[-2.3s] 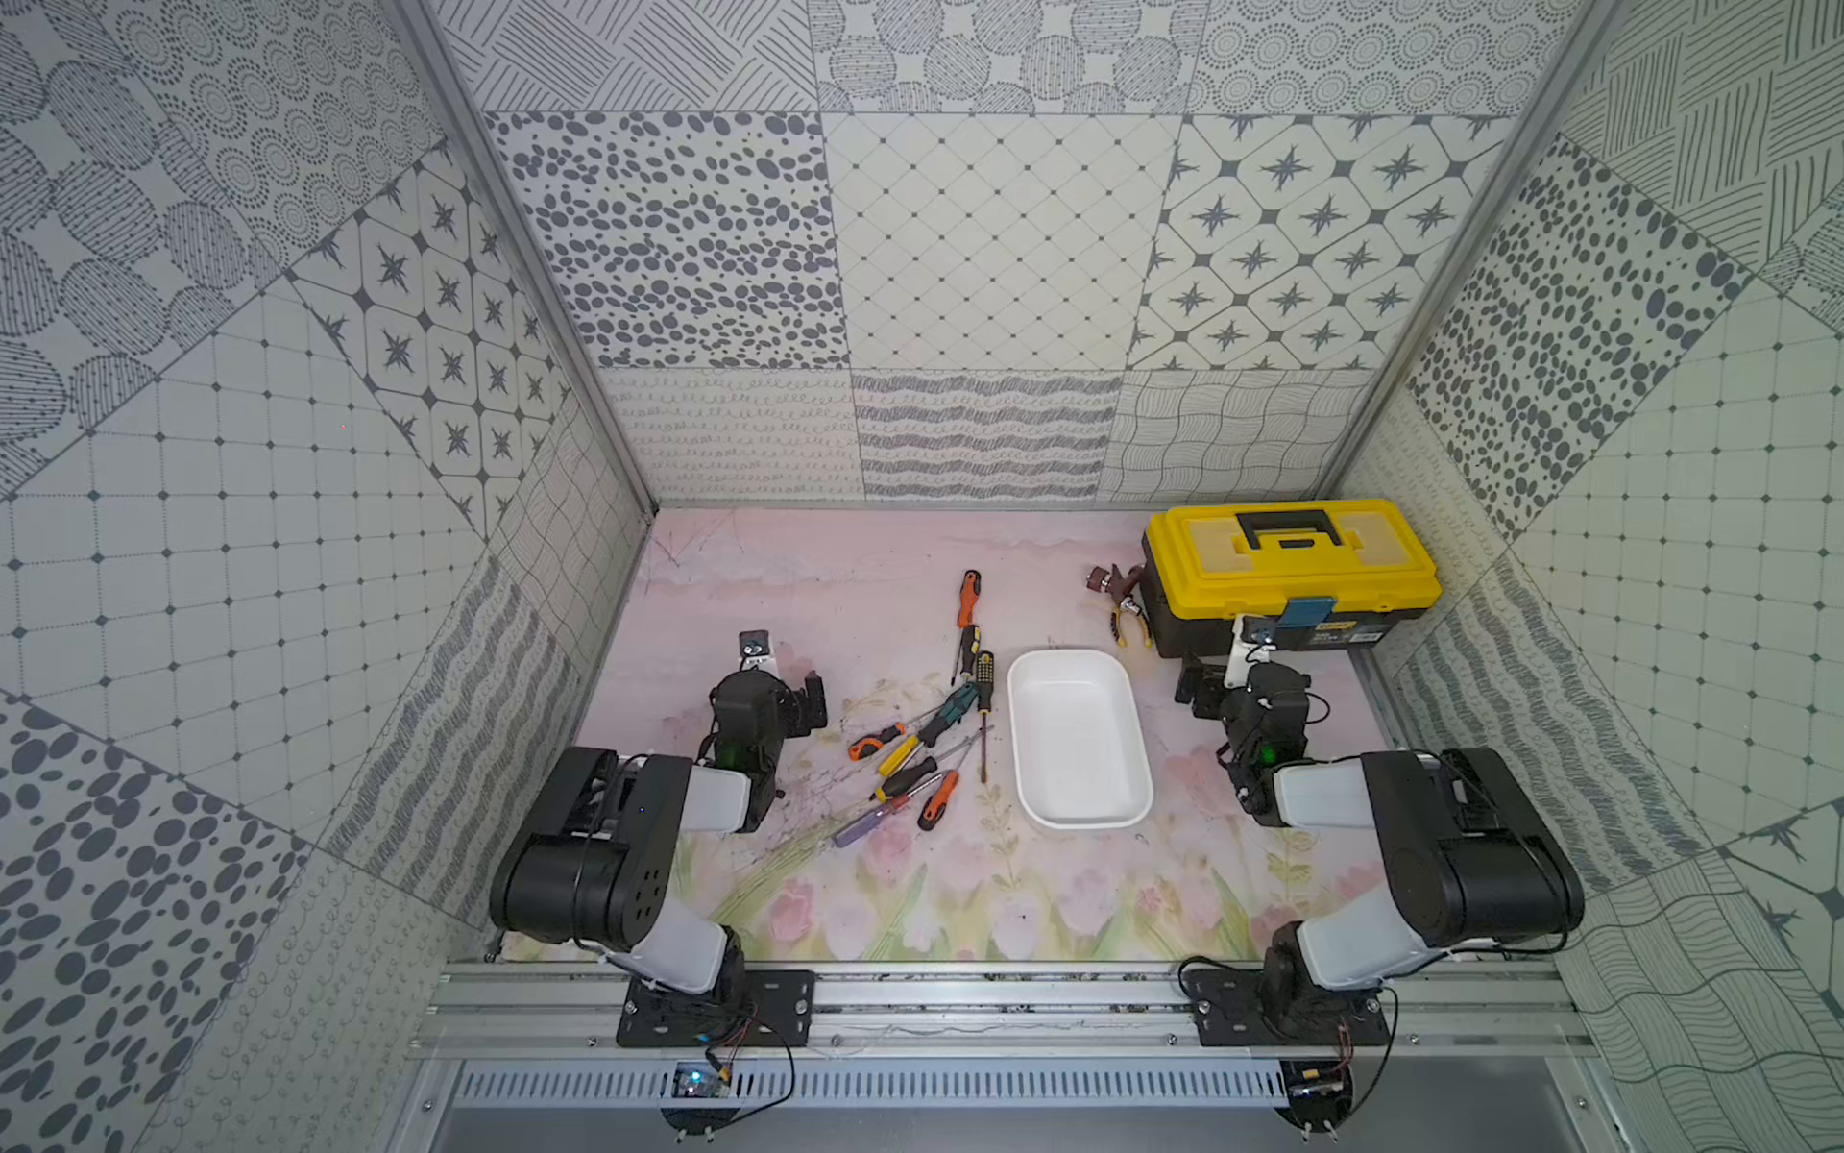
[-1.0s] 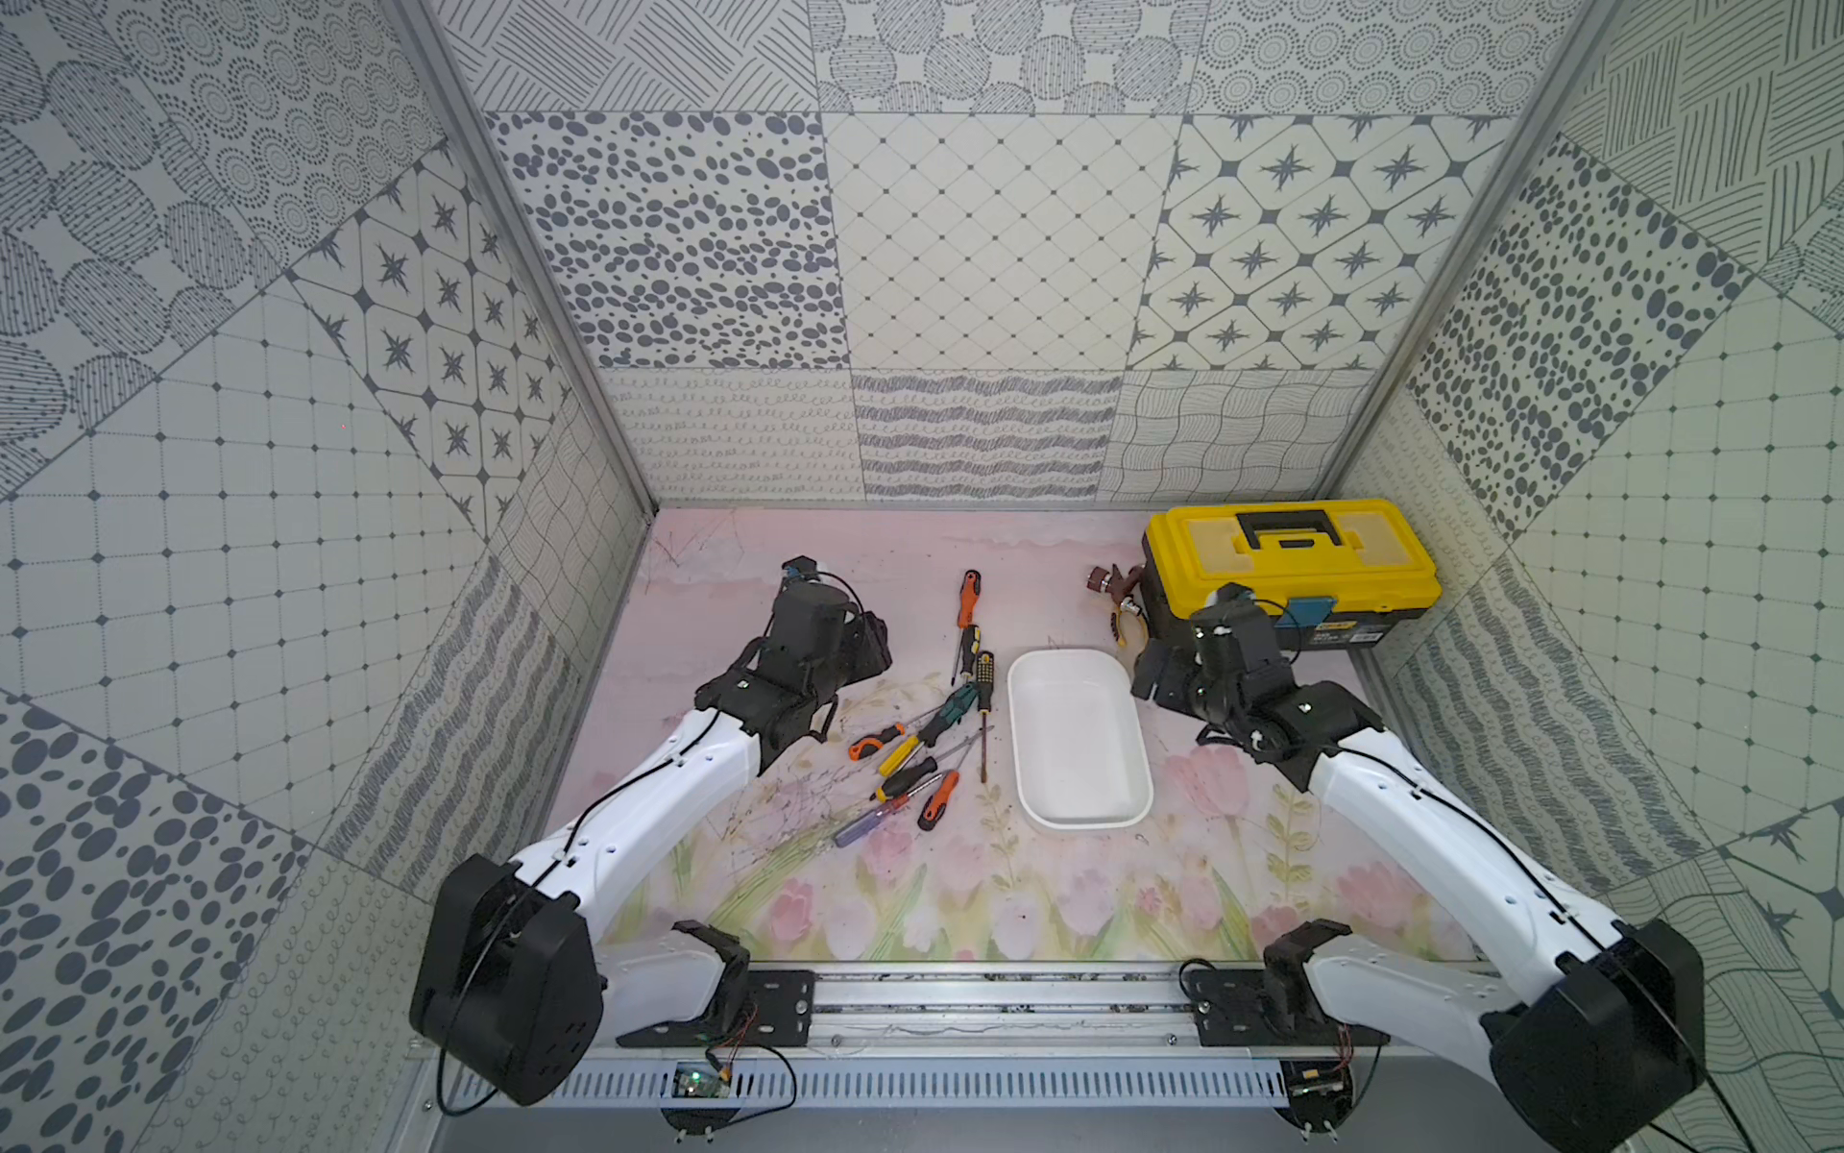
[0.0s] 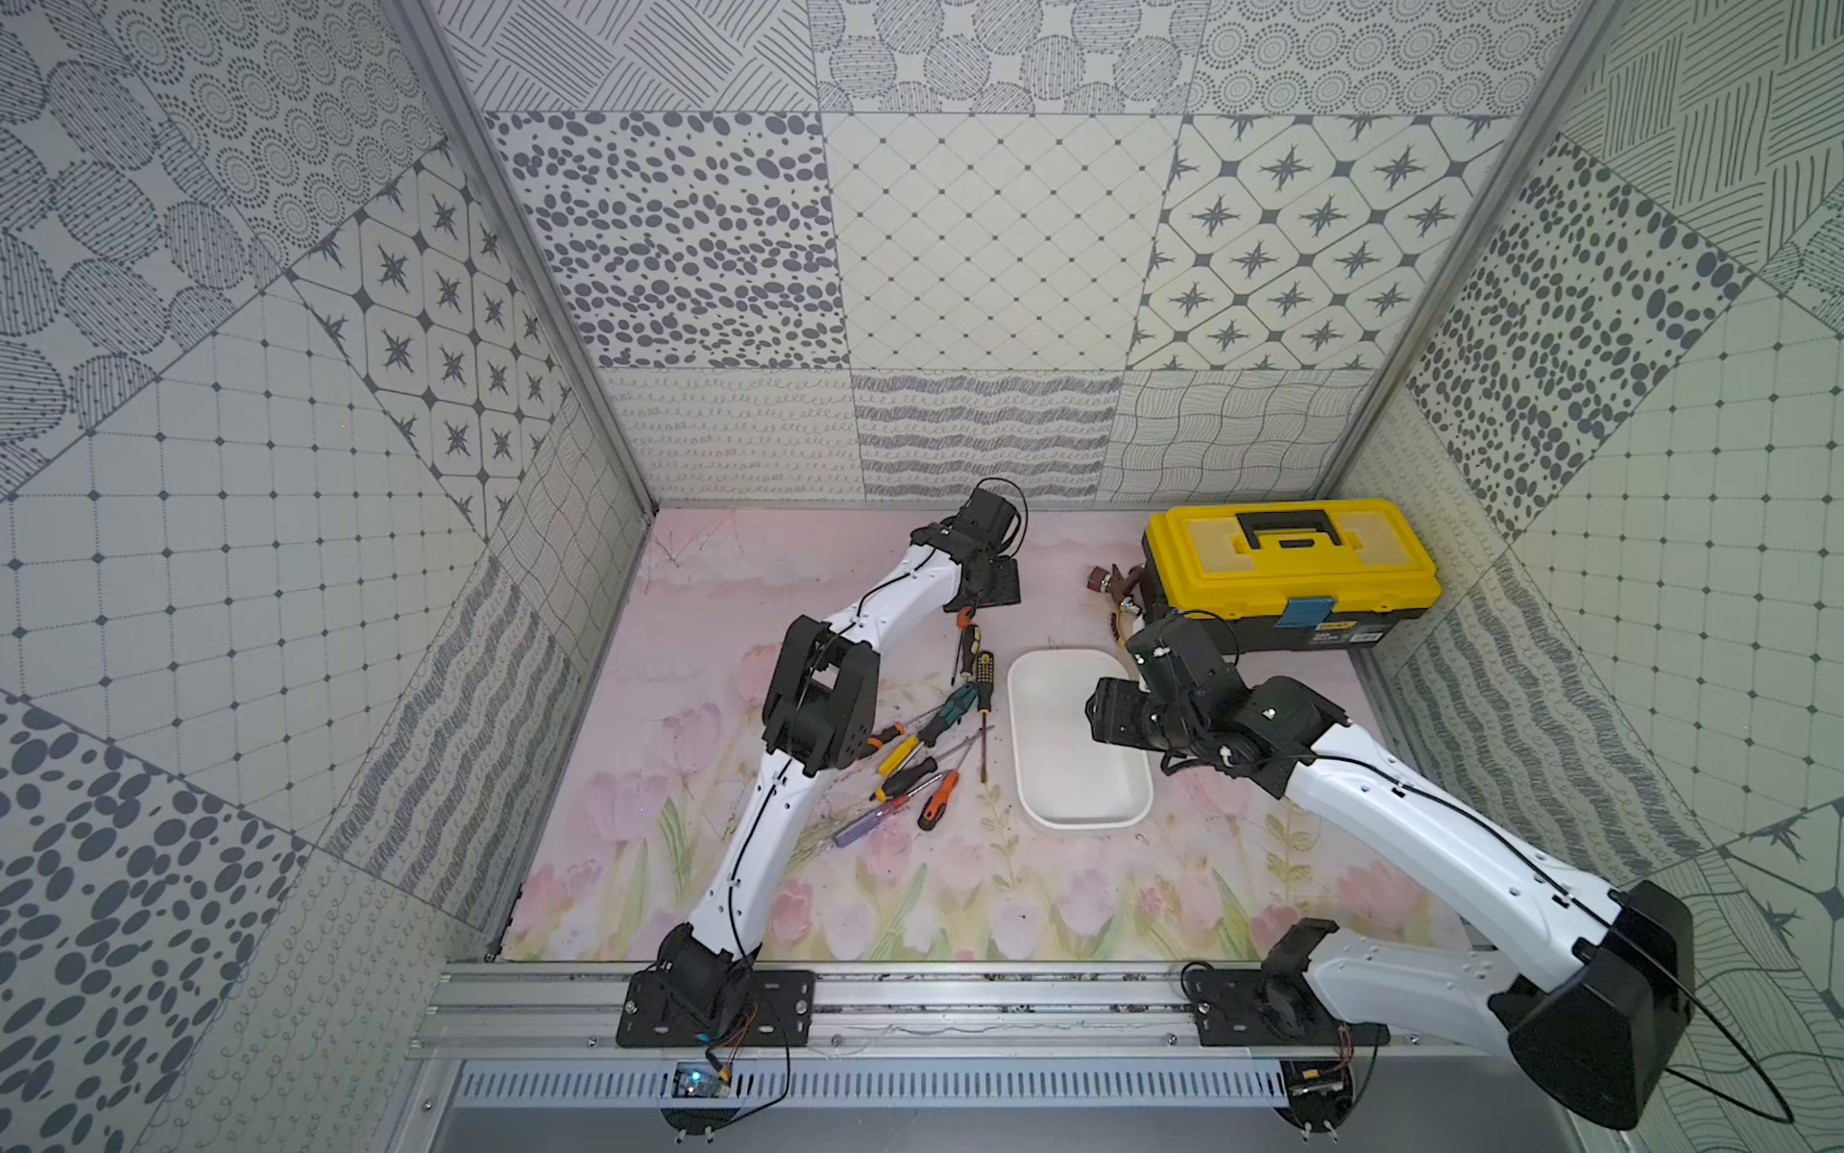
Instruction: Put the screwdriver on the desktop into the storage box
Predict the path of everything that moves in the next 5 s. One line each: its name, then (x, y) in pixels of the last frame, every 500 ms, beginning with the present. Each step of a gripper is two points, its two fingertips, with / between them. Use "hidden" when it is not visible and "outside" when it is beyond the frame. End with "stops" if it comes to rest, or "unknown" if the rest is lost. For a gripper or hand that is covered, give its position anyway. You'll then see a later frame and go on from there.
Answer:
large orange screwdriver: (965, 614) (965, 614) (958, 611) (925, 588) (904, 616) (911, 706) (919, 722) (913, 718) (911, 712) (917, 705) (925, 714)
robot's left gripper: (973, 599)/(1016, 594) (952, 596)/(991, 593) (949, 598)/(963, 598) (922, 574)/(938, 573) (887, 588)/(904, 581) (921, 716)/(928, 708) (922, 705)/(924, 699) (917, 703)/(918, 697) (914, 699)/(916, 694) (918, 695)/(928, 682) (926, 707)/(932, 700)
robot's right gripper: (1088, 707)/(1137, 714) (1087, 712)/(1133, 719) (1095, 713)/(1131, 718) (1078, 705)/(1139, 713) (1064, 664)/(1108, 670) (954, 743)/(977, 739) (927, 758)/(940, 756) (937, 770)/(952, 768) (920, 797)/(926, 793) (926, 781)/(931, 780) (934, 786)/(953, 778)

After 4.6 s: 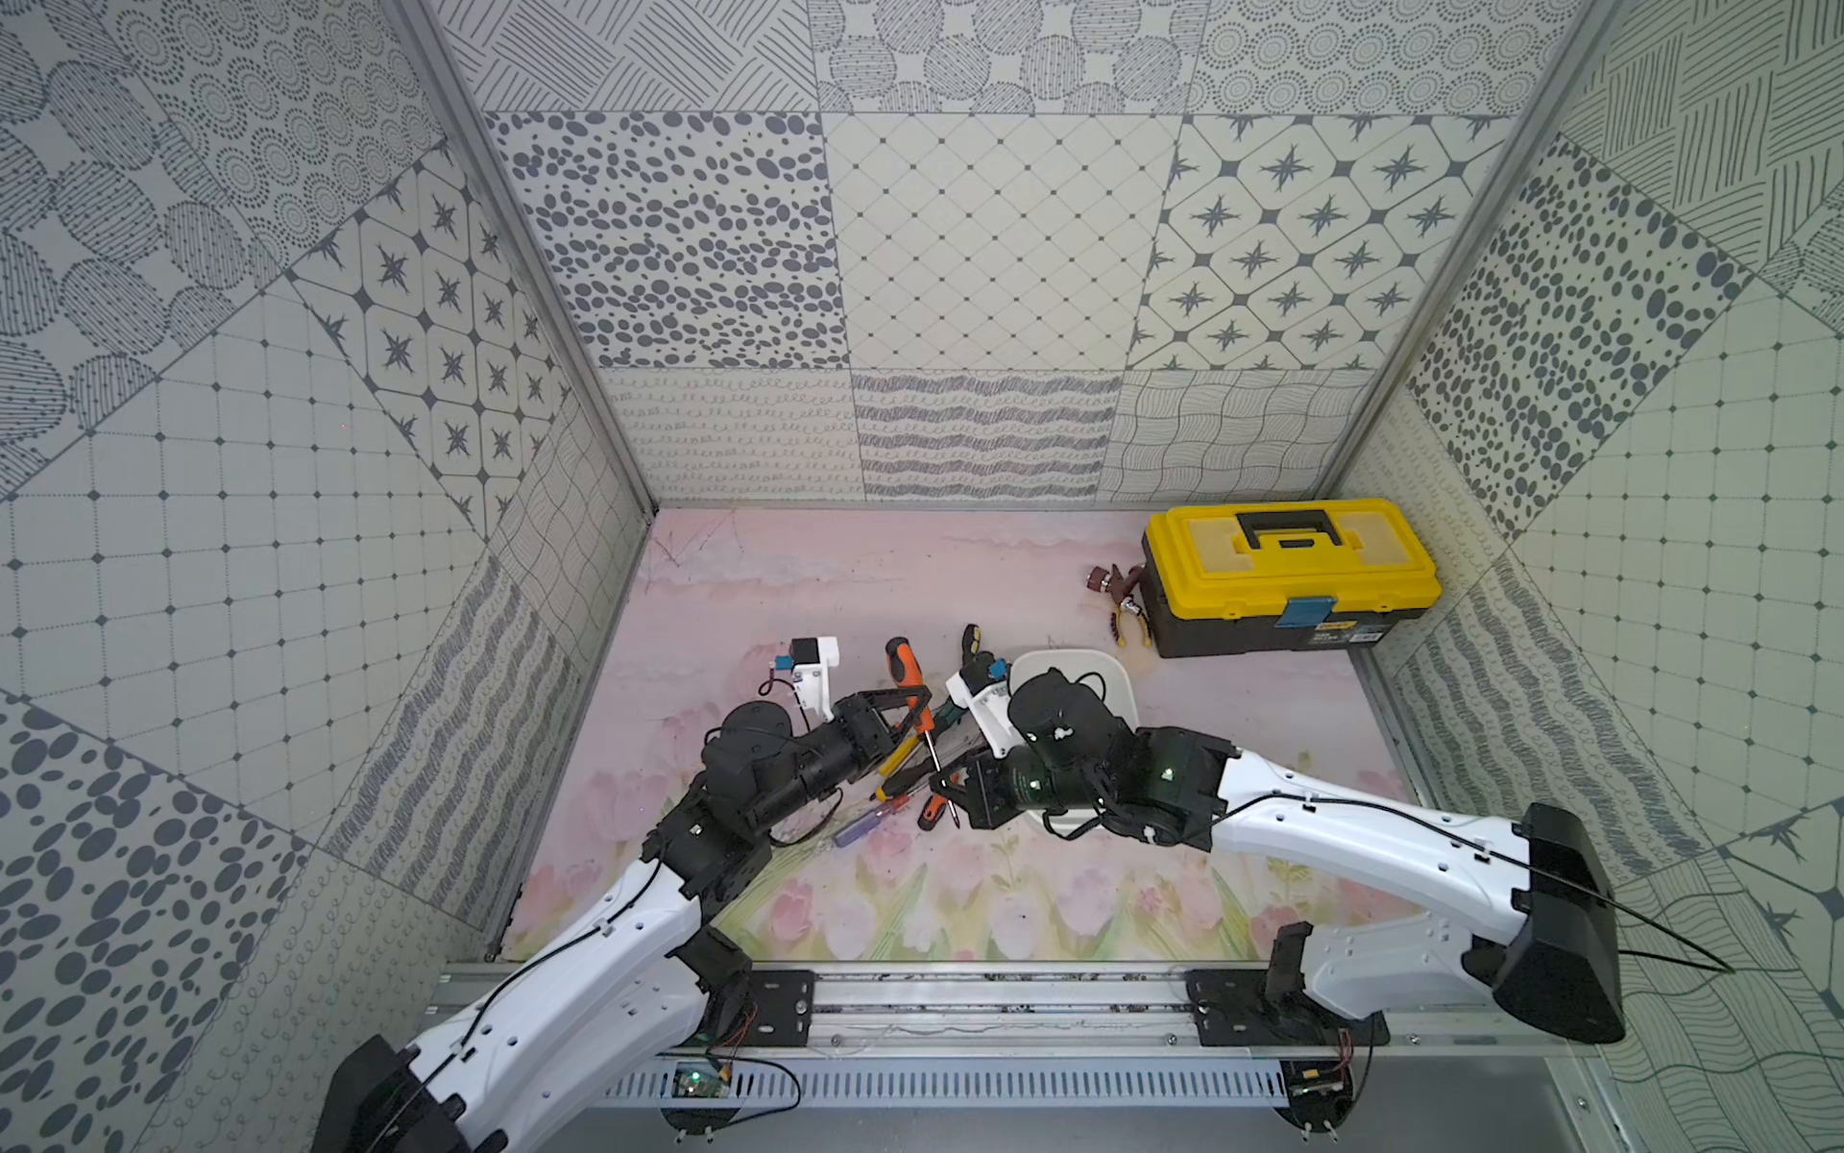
large orange screwdriver: (919, 703) (928, 718) (936, 721) (939, 721) (1004, 710) (1065, 731) (1044, 722) (1033, 728) stops
robot's left gripper: (922, 700)/(928, 692) (929, 710)/(935, 704) (937, 711)/(942, 704) (943, 711)/(946, 705) (931, 714)/(948, 692) (920, 740)/(947, 721) (893, 767)/(928, 750) (887, 773)/(924, 757) (907, 725)/(948, 710) (966, 634)/(997, 627) (937, 703)/(970, 701)
robot's right gripper: (932, 782)/(937, 780) (942, 782)/(973, 772) (946, 769)/(959, 767) (948, 766)/(951, 766) (1000, 748)/(1003, 749) (1069, 763)/(1075, 764) (1042, 752)/(1047, 753) (1019, 755)/(1042, 759) (1023, 732)/(1061, 737) (1041, 737)/(1072, 741) (1042, 741)/(1073, 744)

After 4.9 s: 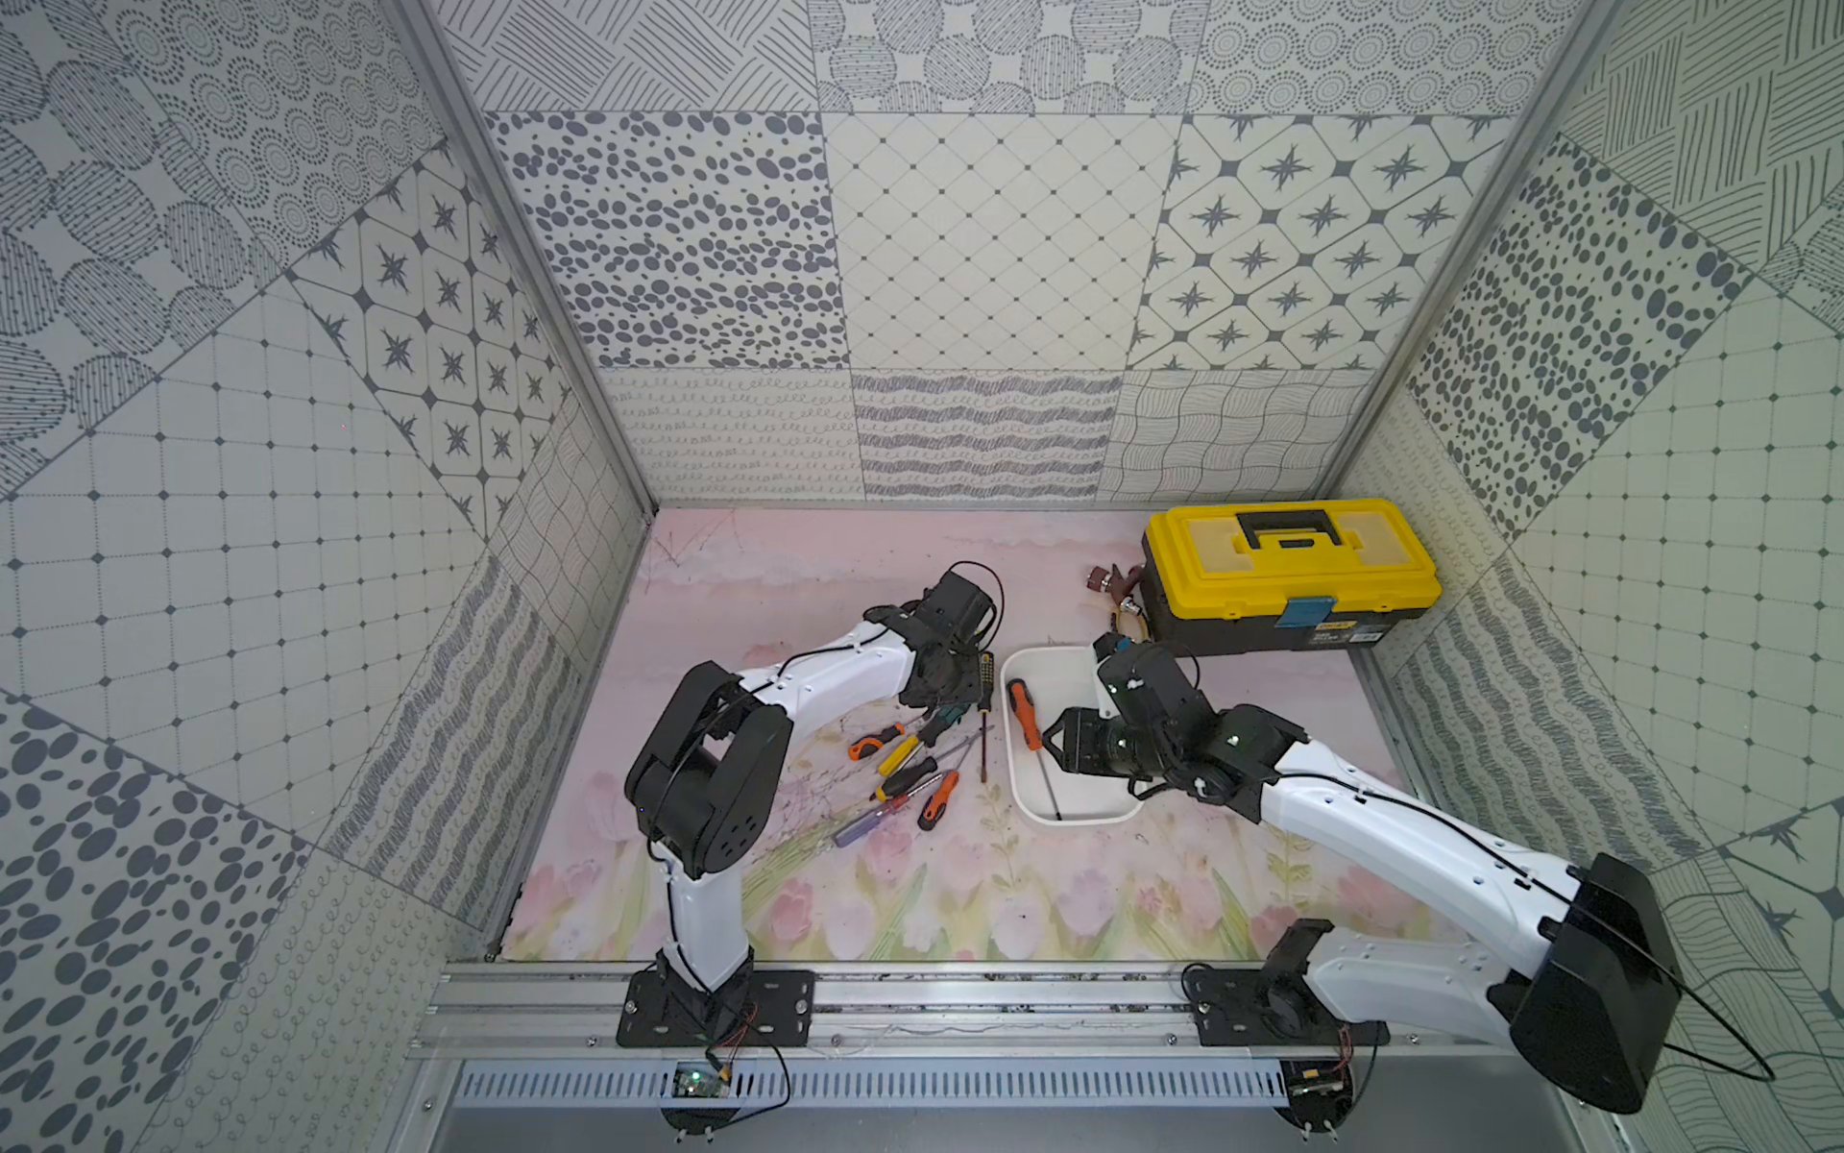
green and black screwdriver: (936, 726) (940, 739) (940, 745) (932, 733) (941, 745) (952, 720) (958, 706) (976, 717) (986, 723) (1000, 726) (1021, 721)
purple and red screwdriver: (885, 813) (933, 846) (974, 875) stops
medium orange screwdriver: (945, 787) (979, 797) (1005, 804) stops
black screwdriver with orange cap: (919, 770) (945, 786) (965, 798) stops
robot's left gripper: (940, 691)/(974, 689) (946, 710)/(977, 709) (940, 716)/(963, 717) (925, 672)/(951, 671) (932, 711)/(946, 700) (946, 675)/(950, 666) (945, 674)/(954, 655) (965, 689)/(977, 679) (974, 706)/(988, 696) (986, 711)/(997, 704) (988, 712)/(999, 707)
robot's right gripper: (1044, 739)/(1074, 742) (1043, 743)/(1073, 746) (1043, 745)/(1072, 749) (1025, 743)/(1055, 746) (981, 744)/(1002, 741) (959, 770)/(968, 765) (964, 759)/(967, 757) (976, 763)/(982, 761) (979, 767)/(1013, 758) (1001, 772)/(1010, 771) (1009, 772)/(1011, 772)

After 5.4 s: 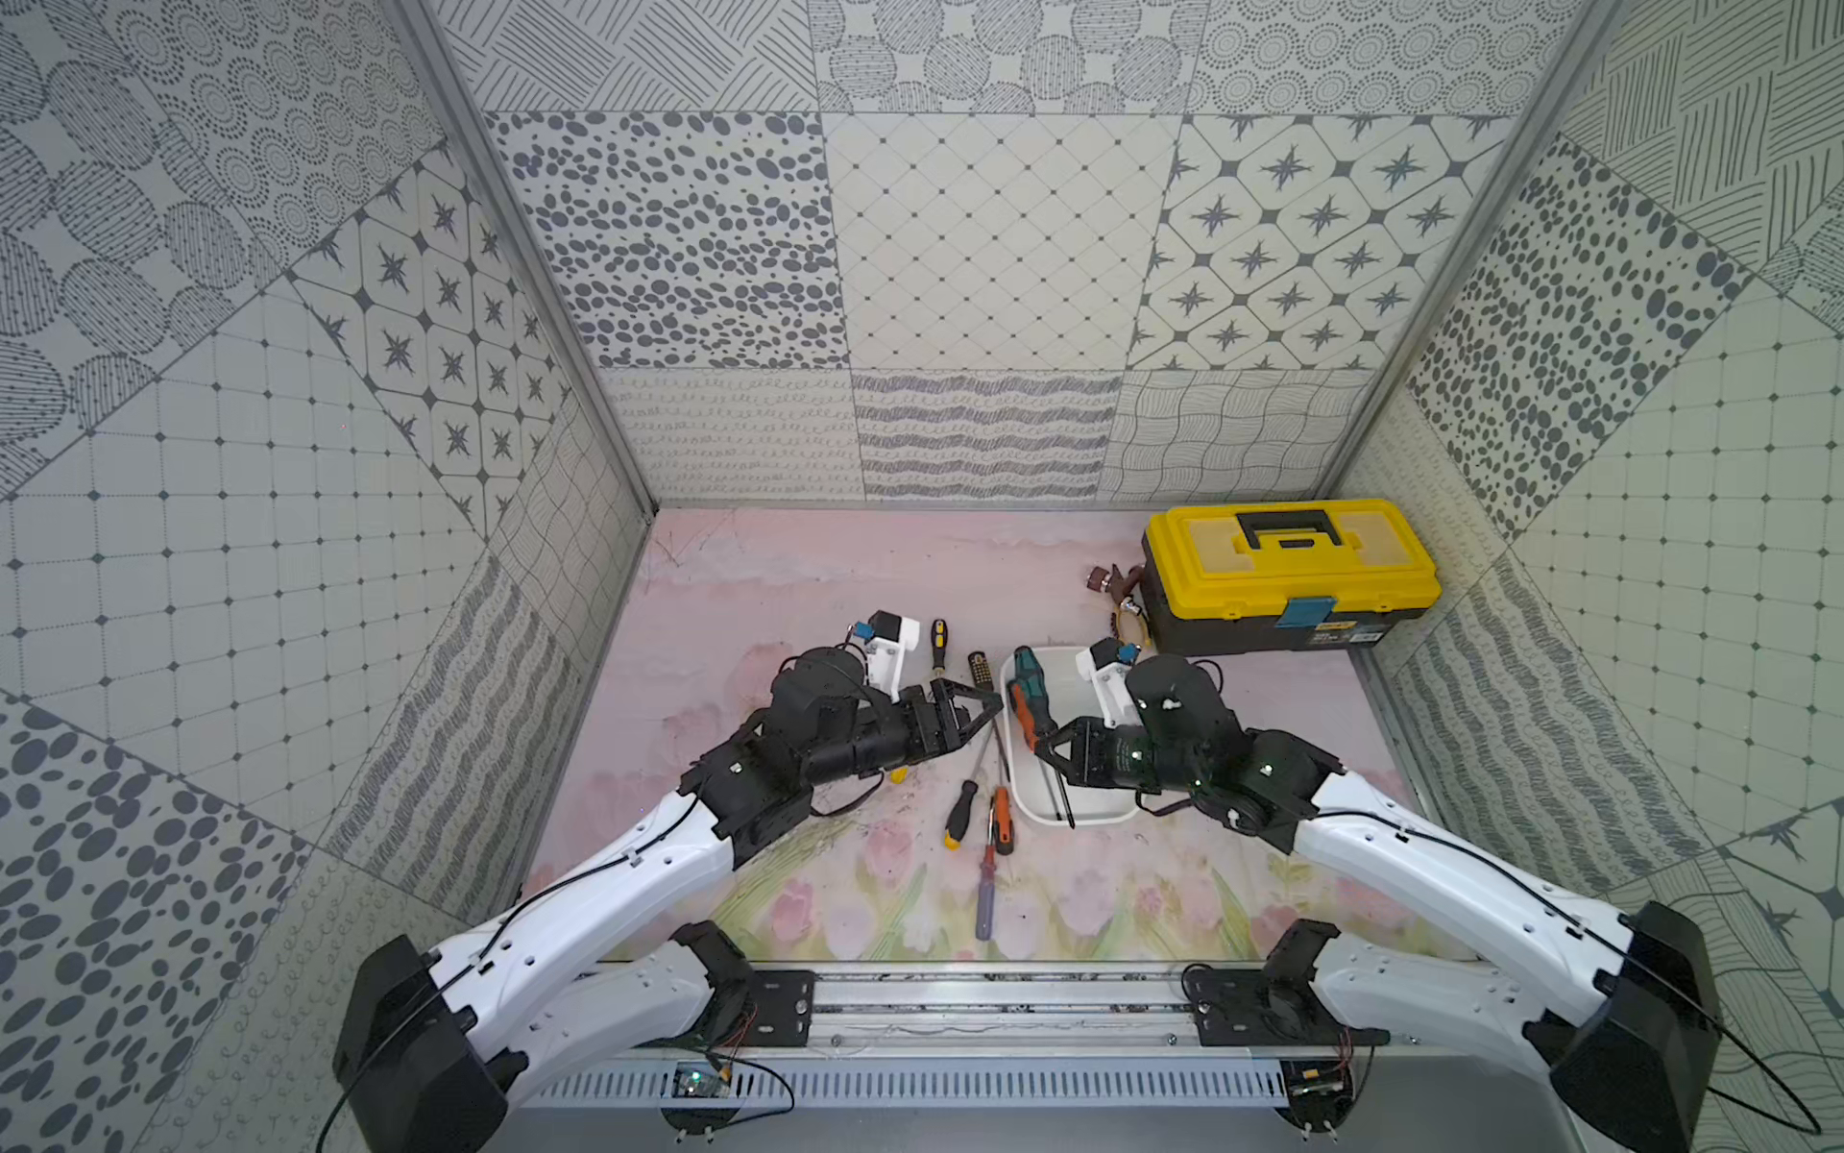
green and black screwdriver: (1040, 715) (1077, 724) stops
purple and red screwdriver: (985, 879) (985, 879) (985, 879) (985, 879) (983, 878) (971, 873) (957, 845) hidden (966, 756) stops
robot's left gripper: (969, 716)/(1001, 703) (956, 780)/(994, 776) (957, 837)/(995, 839) (967, 876)/(999, 883) (972, 887)/(999, 893) (966, 883)/(982, 887) (950, 842)/(966, 846) (938, 785)/(950, 784) (969, 756)/(975, 753) stops
robot's right gripper: (1036, 748)/(1041, 749) (1075, 750)/(1081, 750) (1055, 747)/(1091, 748) (1054, 738)/(1077, 738) (1061, 741)/(1078, 742) (1059, 746)/(1075, 747) (1049, 746)/(1068, 746) (1005, 759)/(1029, 755) (983, 786)/(995, 777) (978, 787)/(982, 783) (976, 788)/(979, 785)

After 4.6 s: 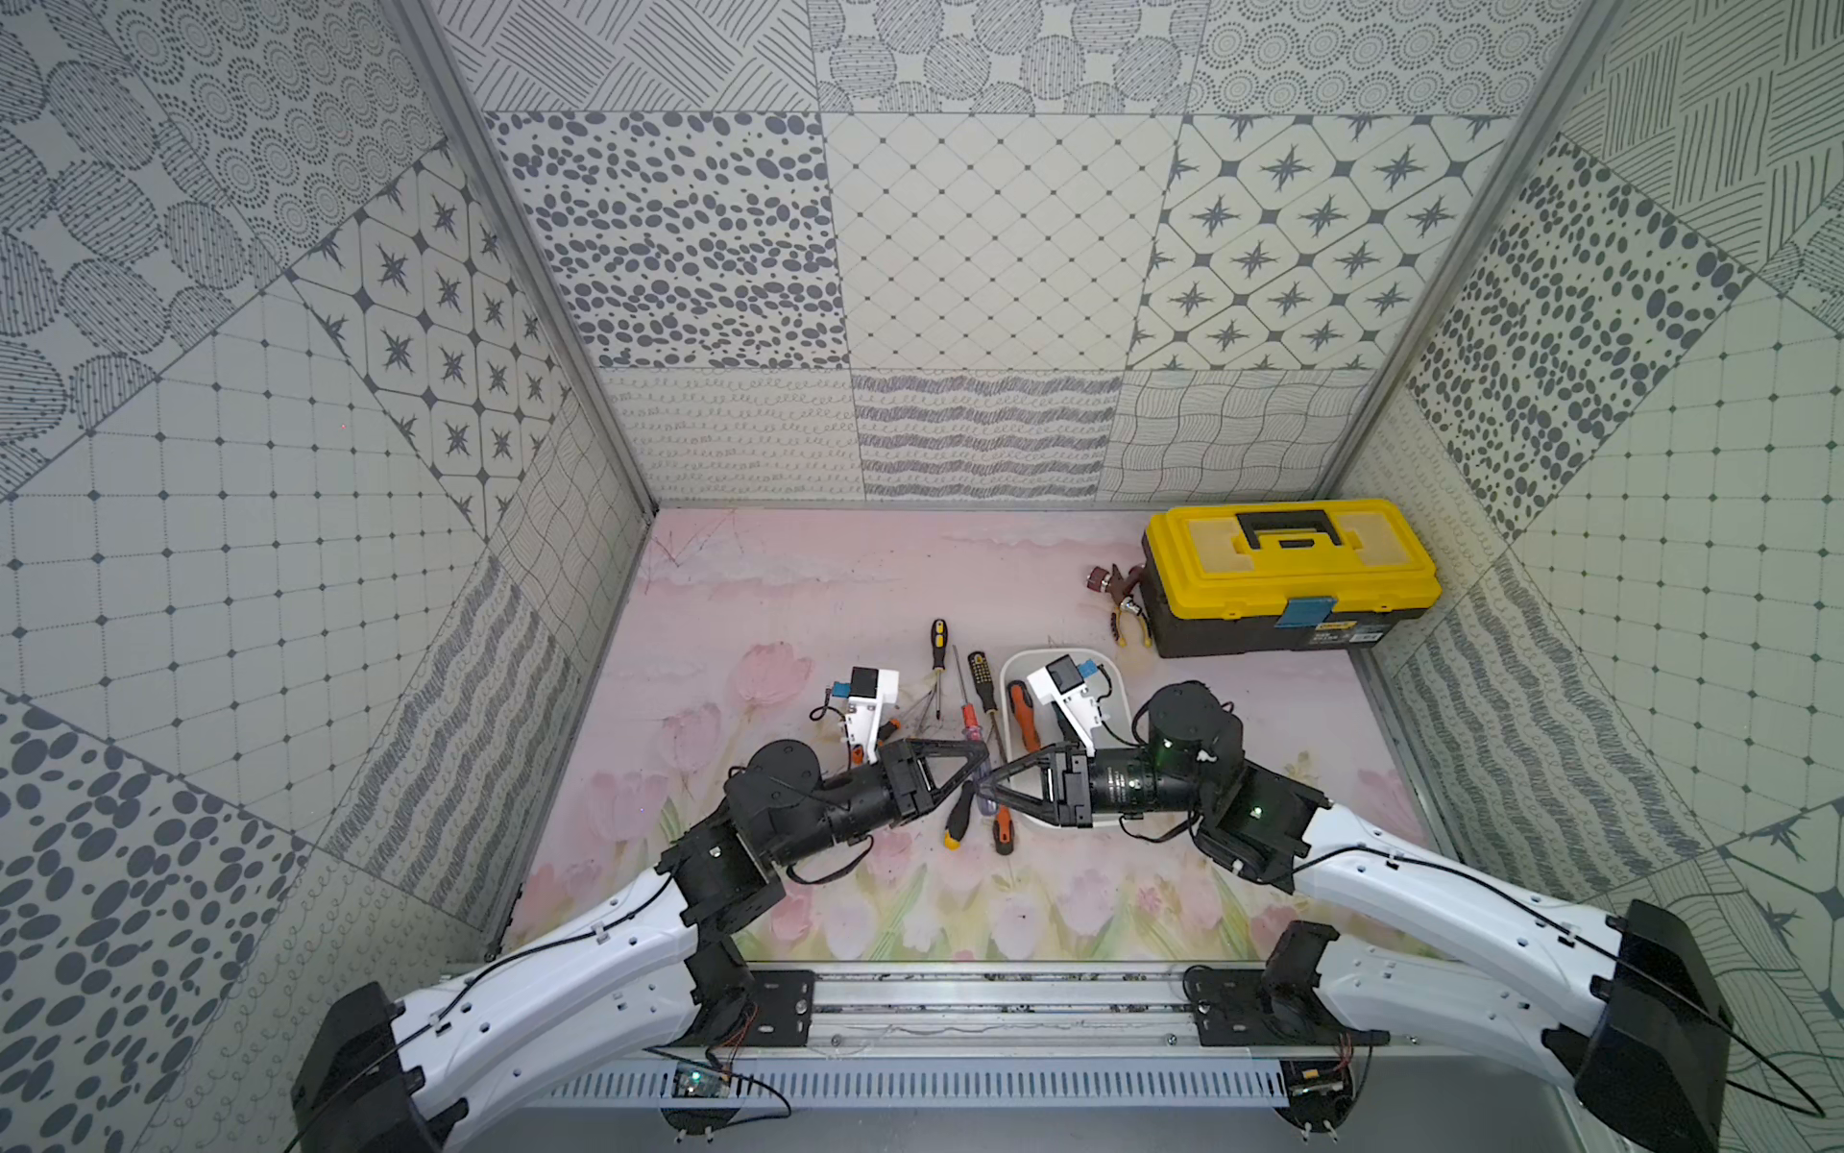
purple and red screwdriver: (971, 747) (969, 754) (967, 761) (965, 767) (970, 768) (975, 770) (983, 768) (1035, 736) (1082, 739) (1098, 749) (1093, 759)
robot's left gripper: (981, 753)/(986, 750) (977, 754)/(987, 747) (966, 746)/(990, 736) (964, 752)/(975, 749) (961, 760)/(972, 755) (974, 756)/(980, 750) (979, 755)/(985, 749) (950, 750)/(978, 726) (916, 782)/(950, 766) (906, 774)/(947, 762) (917, 721)/(960, 708)
robot's right gripper: (978, 788)/(981, 785) (975, 792)/(979, 789) (955, 797)/(966, 792) (962, 808)/(973, 802) (981, 778)/(1006, 772) (975, 788)/(990, 786) (972, 795)/(980, 793) (1010, 764)/(1020, 765) (1085, 773)/(1101, 774) (1097, 764)/(1116, 763) (1081, 757)/(1118, 755)

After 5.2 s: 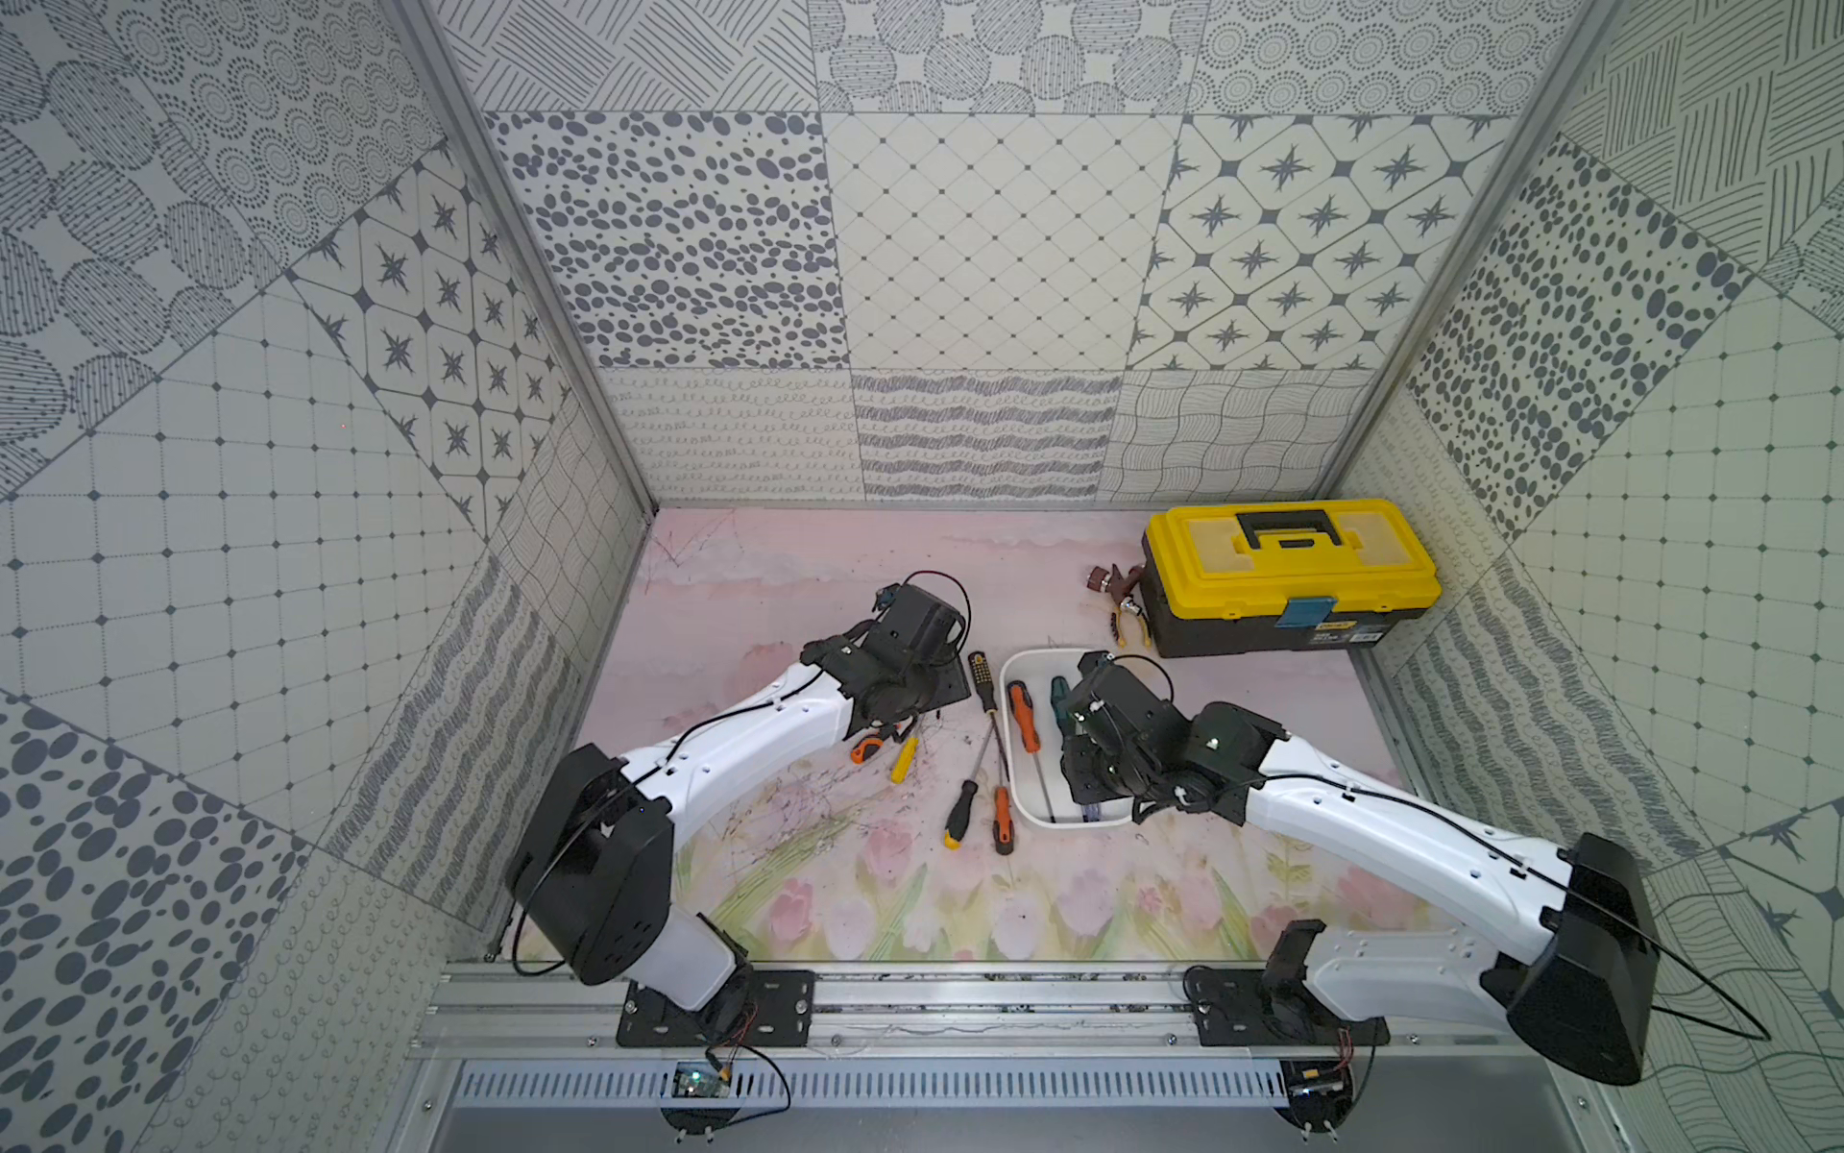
long black screwdriver: (988, 703) (988, 703) (988, 703) (978, 705) (948, 708) (905, 712) (933, 749) (948, 747) (962, 738) (971, 758) (962, 773)
robot's left gripper: (922, 689)/(963, 676) (964, 653)/(998, 643) (969, 667)/(1002, 659) (967, 682)/(985, 678) (955, 646)/(973, 642) (890, 663)/(910, 658) (923, 700)/(934, 693) (940, 702)/(946, 694) (936, 705)/(956, 684) (947, 728)/(973, 709) (944, 738)/(963, 727)
robot's right gripper: (1064, 764)/(1098, 759) (1057, 758)/(1081, 756) (1040, 765)/(1081, 763) (1040, 761)/(1043, 761) (1020, 763)/(1025, 763) (990, 761)/(991, 761) (953, 794)/(972, 794) (945, 795)/(948, 795) (957, 783)/(962, 782) (970, 799)/(975, 797) (963, 806)/(969, 803)

